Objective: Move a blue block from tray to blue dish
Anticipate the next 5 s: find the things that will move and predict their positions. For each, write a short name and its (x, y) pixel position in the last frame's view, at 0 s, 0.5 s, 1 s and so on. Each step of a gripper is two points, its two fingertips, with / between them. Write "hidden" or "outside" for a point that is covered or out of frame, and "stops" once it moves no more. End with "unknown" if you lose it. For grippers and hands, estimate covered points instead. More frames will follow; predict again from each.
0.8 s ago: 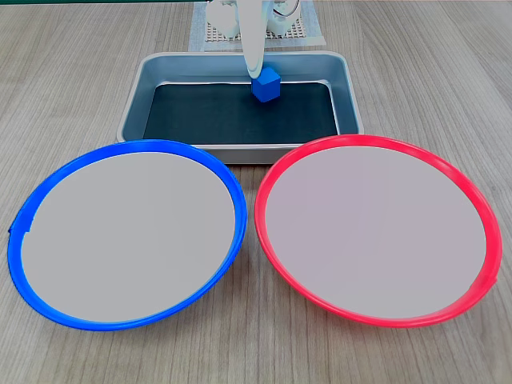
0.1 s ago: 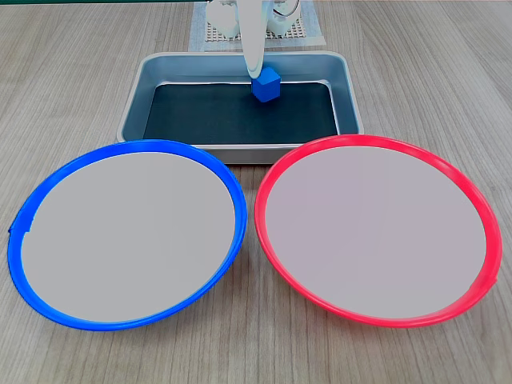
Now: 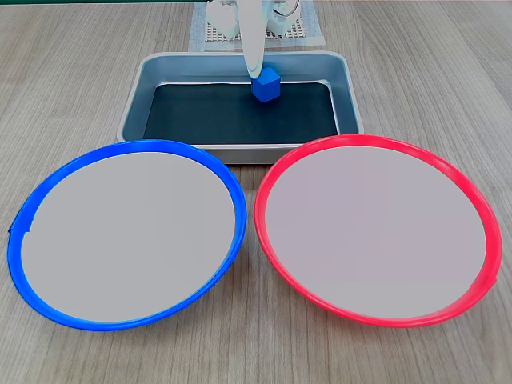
blue block: (266, 84) (266, 84) (266, 84) (266, 84) (266, 84) (263, 74) (184, 152) (141, 244) (147, 269) stops
white gripper: (254, 77)/(253, 70) (254, 77)/(253, 70) (247, 58)/(260, 63) (239, 40)/(267, 56) (247, 74)/(276, 93) (251, 68)/(271, 87) (181, 146)/(185, 169) (122, 150)/(115, 165) (218, 81)/(217, 78) (232, 78)/(230, 71) (230, 77)/(227, 70)

